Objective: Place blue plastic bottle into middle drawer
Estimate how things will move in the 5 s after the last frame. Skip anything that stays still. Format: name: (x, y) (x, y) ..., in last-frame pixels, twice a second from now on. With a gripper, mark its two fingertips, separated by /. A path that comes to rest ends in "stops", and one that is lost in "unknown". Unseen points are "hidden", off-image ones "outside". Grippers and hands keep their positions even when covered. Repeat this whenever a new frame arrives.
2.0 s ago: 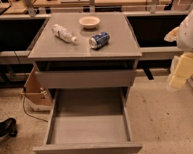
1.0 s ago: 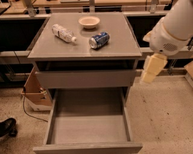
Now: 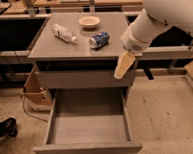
clear plastic bottle with blue and white label: (64, 33) (64, 33) (64, 33) (64, 33) (64, 33) (64, 33) (64, 33) (64, 33) (64, 33) (65, 33) (69, 32)
robot gripper with yellow fingers: (117, 77)/(121, 38) (110, 70)/(117, 34) (98, 59)/(107, 28) (88, 49)/(95, 24) (79, 45)/(86, 22) (70, 43)/(78, 21) (62, 41)/(73, 22) (60, 42)/(70, 25) (62, 40)/(68, 30) (65, 38)/(70, 30) (70, 37)/(74, 29)

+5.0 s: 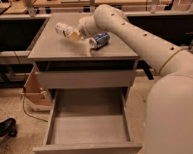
clear plastic bottle with blue and white label: (69, 32) (71, 33) (77, 38) (77, 40) (78, 46) (86, 65) (90, 74) (90, 78) (96, 95) (99, 108) (101, 111)
robot gripper with yellow fingers: (70, 37)/(74, 29) (74, 40)/(79, 28) (81, 45)/(86, 29) (82, 47)/(86, 31) (84, 53)/(87, 37) (93, 72)/(95, 55) (98, 81)/(99, 63) (98, 85)/(99, 67) (103, 102)/(102, 84) (107, 115)/(104, 97) (108, 118)/(105, 101)

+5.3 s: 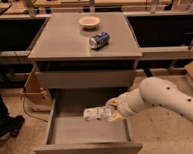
clear plastic bottle with blue and white label: (102, 113) (99, 114) (95, 115) (94, 116) (95, 119) (96, 122) (97, 125) (98, 126) (98, 127) (101, 128) (101, 128)
robot gripper with yellow fingers: (108, 120)/(106, 104) (105, 121)/(103, 105) (100, 121)/(99, 106) (98, 122)/(98, 109) (99, 125)/(99, 111) (101, 128)/(101, 115) (102, 130)/(102, 117) (102, 131)/(102, 117) (103, 133)/(102, 116) (107, 135)/(104, 107) (115, 134)/(112, 100)

